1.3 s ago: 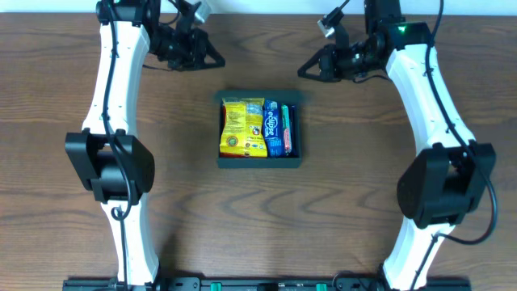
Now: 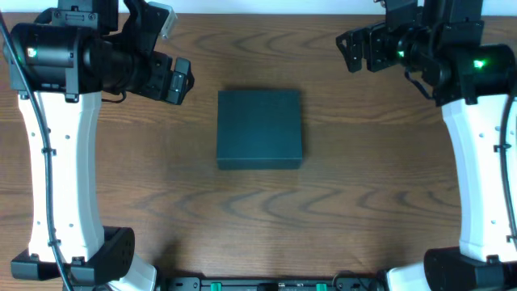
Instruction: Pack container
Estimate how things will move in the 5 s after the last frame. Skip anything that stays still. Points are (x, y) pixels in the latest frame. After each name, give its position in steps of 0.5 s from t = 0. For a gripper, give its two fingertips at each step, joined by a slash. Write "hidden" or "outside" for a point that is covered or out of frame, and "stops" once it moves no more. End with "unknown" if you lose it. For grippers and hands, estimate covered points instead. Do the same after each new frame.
robot's left gripper: (146, 67)/(191, 81) (143, 66)/(188, 81) (115, 65)/(169, 82) (60, 128)/(122, 126) (98, 174)/(144, 167) (120, 183)/(158, 175) stops
robot's right gripper: (338, 39)/(382, 24) (338, 39)/(382, 24) (338, 39)/(382, 24) (338, 39)/(382, 24) (338, 39)/(382, 24) (338, 39)/(382, 24) (338, 39)/(382, 24) (338, 39)/(382, 24) (338, 39)/(382, 24) (385, 69)/(450, 40) (372, 161)/(429, 138)

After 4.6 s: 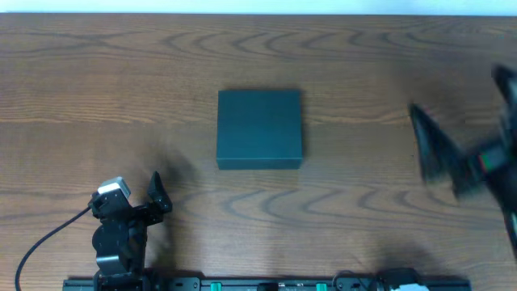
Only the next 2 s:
robot's right gripper: (410, 96)/(486, 63) (362, 173)/(413, 153) (343, 198)/(383, 181) stops

